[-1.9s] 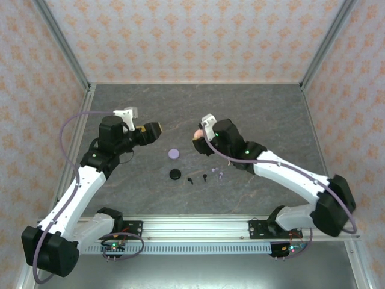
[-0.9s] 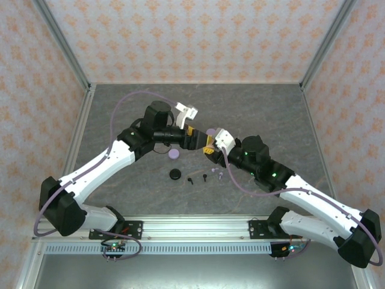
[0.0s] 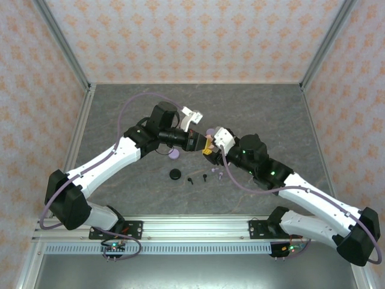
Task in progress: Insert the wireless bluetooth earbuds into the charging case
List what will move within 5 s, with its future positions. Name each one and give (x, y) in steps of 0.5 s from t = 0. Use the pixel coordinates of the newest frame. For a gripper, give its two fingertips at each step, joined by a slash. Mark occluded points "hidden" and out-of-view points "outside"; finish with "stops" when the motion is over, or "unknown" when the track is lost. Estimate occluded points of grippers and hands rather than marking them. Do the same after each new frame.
pink charging case: (209, 141) (204, 133) (202, 125) (202, 123) (202, 123) (201, 123) (199, 126) (195, 132) (190, 137) stops
robot's left gripper: (208, 142)/(210, 143) (199, 131)/(201, 132) (200, 124)/(202, 126) (200, 124)/(202, 127) (200, 124)/(202, 127) (200, 125)/(202, 127) (200, 126)/(201, 129) (192, 136)/(194, 138) (189, 139)/(191, 141) stops
robot's right gripper: (204, 147)/(215, 133) (211, 151)/(227, 133) (211, 137)/(224, 126) (207, 126)/(215, 118) (206, 122)/(213, 115) (205, 117)/(212, 110) (207, 116)/(216, 111) (230, 131)/(242, 131) (226, 152)/(236, 153) (225, 157)/(233, 157) (226, 160)/(232, 160)

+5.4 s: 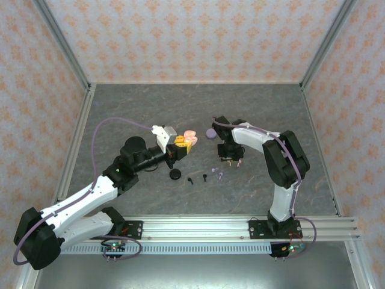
pink charging case: (189, 138) (189, 138) (190, 138) (196, 135) (199, 133) (199, 133) (199, 133) (198, 132) (196, 131) (193, 133) (192, 134)
pink earbud: (230, 162) (230, 163) hidden hidden hidden hidden hidden (196, 131) (194, 132) (192, 134) (191, 135)
robot's left gripper: (189, 141)/(191, 143) (189, 141)/(190, 144) (189, 140)/(191, 143) (197, 136)/(199, 139) (198, 135)/(200, 137) (198, 135)/(200, 137) (198, 135)/(200, 137) (197, 134)/(199, 137) (194, 133)/(196, 136) (192, 136)/(194, 139) (191, 137)/(193, 139)
robot's right gripper: (226, 160)/(231, 160) (226, 161)/(230, 160) (218, 135)/(222, 135) (206, 119)/(208, 119) (199, 123)/(202, 122) (198, 126)/(201, 126) (198, 129)/(201, 128) (201, 129)/(209, 127) (226, 131)/(239, 131) (236, 158)/(246, 159) (235, 161)/(243, 162)

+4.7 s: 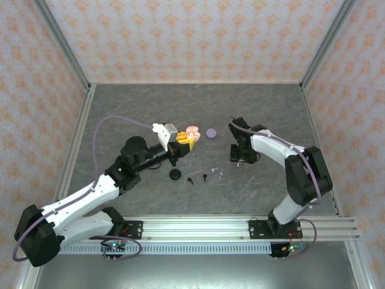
pink charging case: (192, 134) (192, 134) (192, 135) (193, 135) (198, 135) (202, 136) stops
pink earbud: (191, 135) (191, 135) (191, 136) (192, 136) (197, 136) (201, 136) stops
pink earbud: (239, 163) (239, 163) (238, 161) (237, 160) (225, 134) (216, 132) (208, 132) (206, 135) (206, 135) hidden hidden
robot's left gripper: (191, 136)/(193, 139) (191, 137)/(193, 139) (191, 138)/(193, 140) (191, 138)/(193, 140) (198, 138)/(200, 141) (202, 138)/(203, 140) stops
robot's right gripper: (236, 160)/(245, 160) (235, 161)/(242, 162) (236, 161)/(240, 161) (236, 153)/(240, 153) (231, 133)/(234, 133) (216, 127)/(218, 127) (209, 125)/(211, 126) (208, 128)/(210, 128) (207, 128)/(210, 129) (205, 132)/(208, 132) (209, 127)/(219, 127)

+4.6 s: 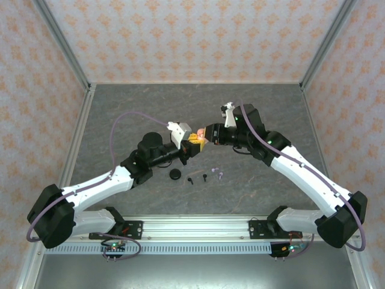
pink charging case: (203, 137) (203, 137) (203, 137) (205, 137) (205, 137) (198, 132) hidden hidden (196, 134) (196, 134) hidden
robot's left gripper: (202, 138)/(204, 141) (201, 137)/(203, 140) (203, 138)/(204, 141) (204, 136)/(205, 139) (204, 137)/(205, 139) (197, 134)/(199, 135) (197, 133)/(199, 134) (195, 133)/(200, 133) (187, 132)/(196, 132) (161, 122)/(176, 121) (127, 138)/(144, 131)
robot's right gripper: (205, 132)/(208, 132) (212, 122)/(224, 123) (200, 128)/(209, 129) (201, 126)/(207, 127) (207, 128)/(214, 127) (228, 123)/(240, 124) (231, 127)/(252, 128) (234, 129)/(255, 131) (231, 132)/(251, 135) (215, 138)/(235, 138) (181, 147)/(197, 139)

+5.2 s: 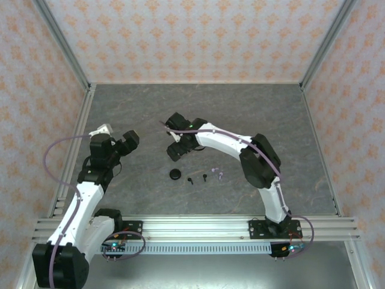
purple charging case: hidden (174, 154) hidden hidden (194, 136) (195, 136) (197, 135) hidden hidden hidden (195, 133)
robot's left gripper: (116, 144)/(133, 134) (113, 147)/(130, 137) (113, 149)/(131, 138) (122, 147)/(138, 139) (153, 127)/(164, 127) (180, 129)/(188, 132) (192, 132)/(197, 134) (193, 134)/(196, 135) (194, 135)/(195, 135) stops
robot's right gripper: (175, 155)/(189, 144) (170, 159)/(180, 148) (171, 159)/(177, 152) (178, 155)/(184, 148) (189, 139)/(195, 130) (194, 138)/(199, 128) (192, 137)/(198, 127) (193, 137)/(199, 126) (193, 138)/(200, 126) (194, 144)/(207, 122) (208, 141)/(222, 126)

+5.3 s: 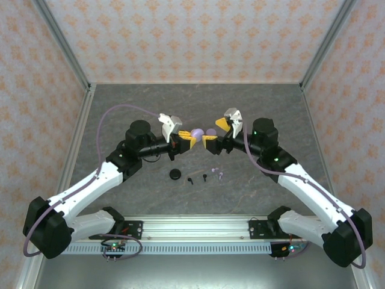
purple charging case: (197, 135) (195, 134) (191, 136) (185, 140) (181, 143) stops
robot's left gripper: (194, 137)/(195, 139) (193, 138)/(194, 139) (191, 138)/(192, 140) (181, 146)/(182, 148) stops
robot's right gripper: (204, 137)/(216, 123) (200, 130)/(212, 118) (202, 125)/(215, 114) (218, 140)/(231, 138) (215, 166)/(226, 163) (216, 172)/(225, 169) (213, 170)/(222, 168) (208, 168)/(216, 165) (209, 170)/(216, 167) (212, 173)/(218, 170) (210, 169)/(216, 166)

